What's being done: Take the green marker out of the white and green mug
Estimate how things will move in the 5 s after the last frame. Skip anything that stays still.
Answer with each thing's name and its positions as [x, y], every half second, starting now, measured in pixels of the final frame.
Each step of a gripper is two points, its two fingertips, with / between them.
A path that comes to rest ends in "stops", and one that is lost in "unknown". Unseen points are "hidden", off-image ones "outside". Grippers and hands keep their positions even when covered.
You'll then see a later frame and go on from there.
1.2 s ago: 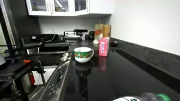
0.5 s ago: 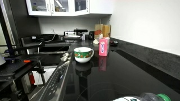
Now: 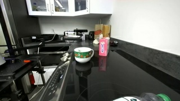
green marker: [84, 55] [84, 55] [84, 55] [84, 55] [84, 55] [84, 55] [84, 55] [84, 53] [86, 40] [90, 39] [95, 52]
gripper: outside [51, 16]/[53, 17] [77, 34]/[74, 33] [81, 45]/[77, 42] [80, 49]/[77, 47] [81, 51]/[78, 49] [81, 54]/[79, 53] [82, 52]/[81, 51] [83, 38]/[82, 38] [89, 33]/[88, 33] [91, 50]/[91, 50]

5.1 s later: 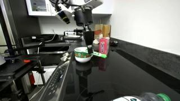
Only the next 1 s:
green marker: [96, 54] [95, 64] [94, 74]
gripper: [91, 53]/[90, 52] [93, 66]/[92, 65] [90, 67]/[90, 63]

